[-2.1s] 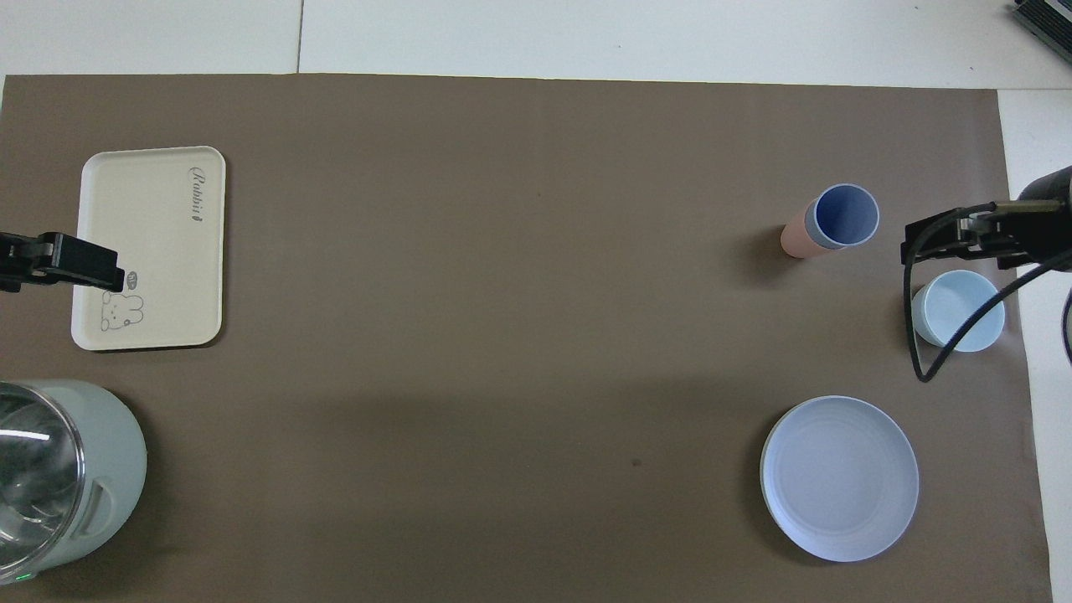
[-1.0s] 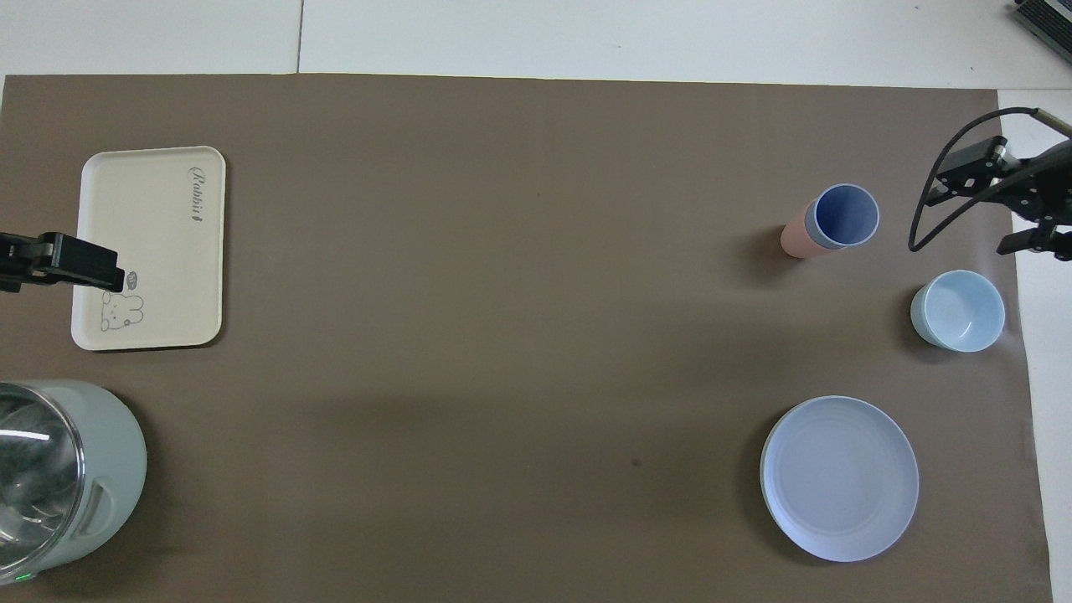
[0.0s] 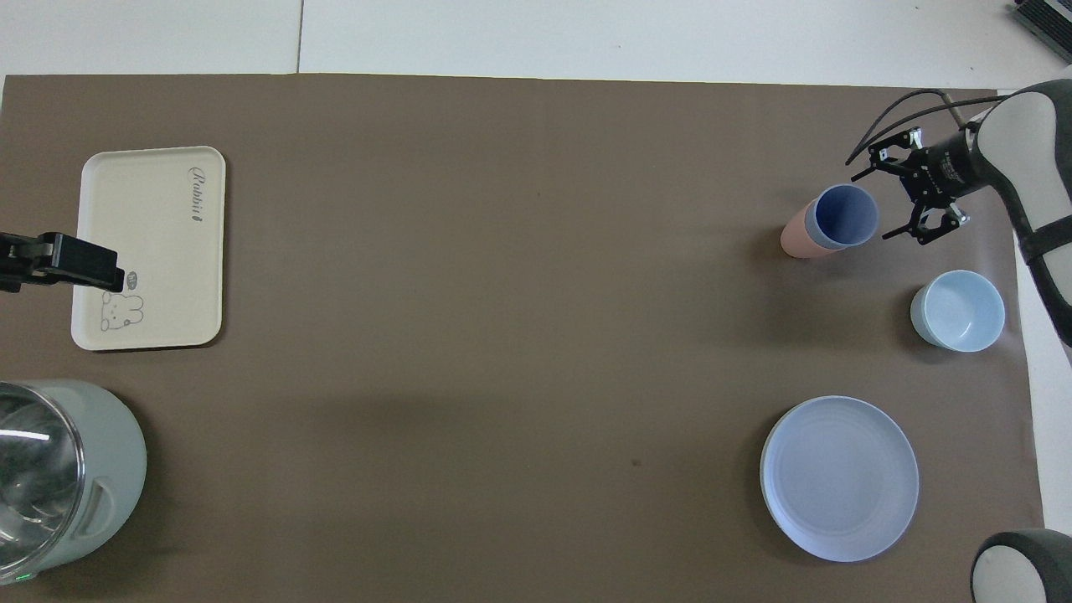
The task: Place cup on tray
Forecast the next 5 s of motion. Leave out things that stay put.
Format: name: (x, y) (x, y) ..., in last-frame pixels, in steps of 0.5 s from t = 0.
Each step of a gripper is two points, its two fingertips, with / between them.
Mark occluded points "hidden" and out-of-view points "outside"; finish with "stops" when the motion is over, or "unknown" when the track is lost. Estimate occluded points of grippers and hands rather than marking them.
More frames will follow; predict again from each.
blue cup: (836, 221) (836, 221) (836, 221) (822, 263) (801, 266) (711, 242) (577, 214) (542, 206) (534, 203) (534, 201) (521, 194)
pink cup: (817, 230) (817, 230) (817, 230) (810, 259) (791, 263) (716, 242) (590, 220) (559, 213) stops
robot's left gripper: (112, 280)/(14, 281) (112, 280)/(14, 281) (112, 280)/(14, 281) (112, 280)/(14, 281) (112, 280)/(14, 281) (116, 280)/(19, 281) (299, 225)/(230, 263) (455, 212)/(390, 258) (515, 212)/(465, 244) (510, 217)/(499, 224) (493, 207)/(489, 210)
robot's right gripper: (884, 232)/(855, 180) (848, 242)/(824, 189) (829, 265)/(810, 211) (806, 279)/(790, 228) (768, 282)/(754, 237) (692, 272)/(680, 224) (585, 258)/(584, 206) (552, 255)/(556, 201) stops

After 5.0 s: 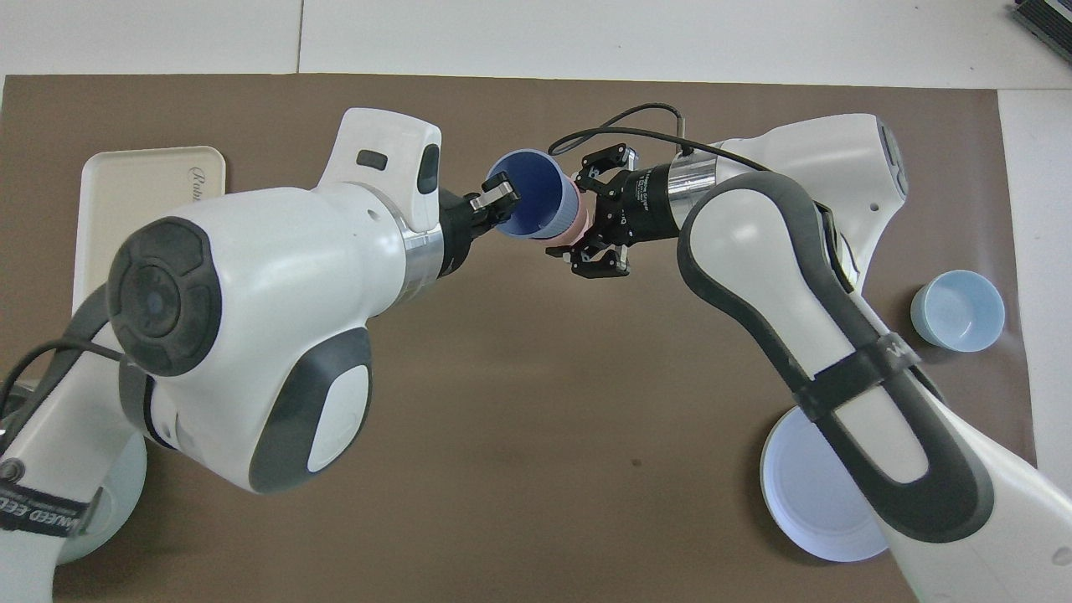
blue cup: (533, 196) (393, 174) (142, 194) (103, 216) (124, 240) (136, 246) stops
pink cup: (553, 208) (600, 185) (741, 201) (773, 229) (794, 248) (804, 246) (808, 235) (808, 227) stops
robot's left gripper: (497, 208)/(493, 211) (351, 187)/(347, 190) (94, 205)/(90, 207) (68, 228)/(65, 230) (86, 246)/(84, 248) (99, 237)/(72, 249) (41, 245)/outside (162, 292)/(82, 280) (243, 300)/(161, 294) (186, 275)/(97, 274) (156, 253)/(63, 252)
robot's right gripper: (550, 248)/(556, 194) (589, 228)/(598, 176) (718, 241)/(722, 196) (755, 266)/(757, 222) (771, 278)/(774, 235) (782, 276)/(787, 234) (782, 256)/(792, 215) (781, 256)/(791, 214) (790, 258)/(804, 204) (841, 261)/(835, 206) (913, 246)/(875, 206)

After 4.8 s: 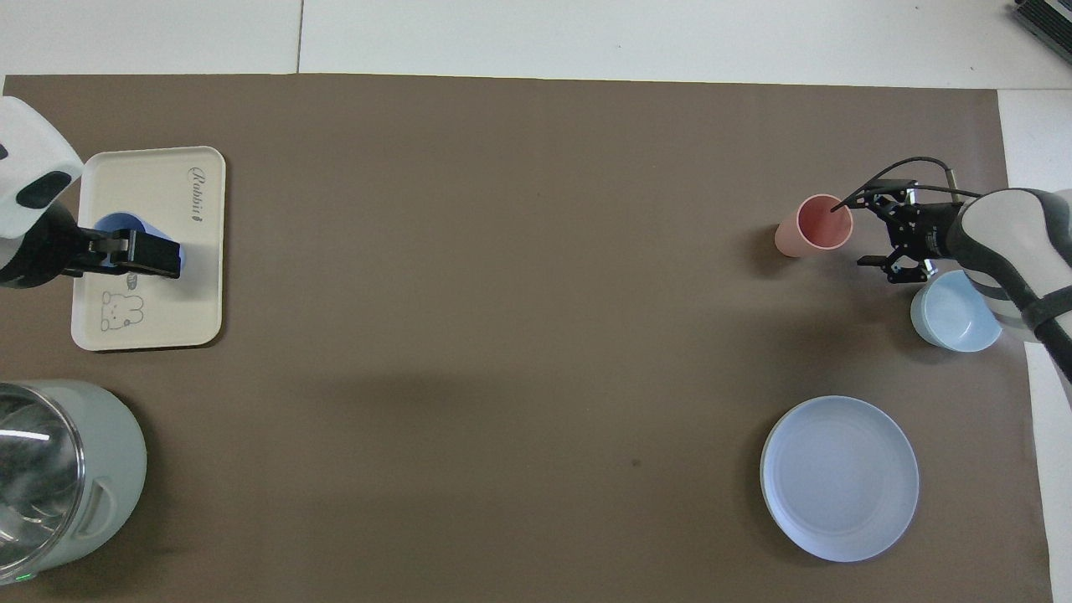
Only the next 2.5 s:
robot's left gripper: (163, 261)/(69, 260) (153, 259)/(59, 259) (148, 273)/(56, 274) stops
robot's right gripper: (878, 252)/(856, 204) (926, 250)/(872, 224) (928, 263)/(860, 263) (930, 266)/(851, 277) (979, 246)/(889, 254) (981, 261)/(889, 265)

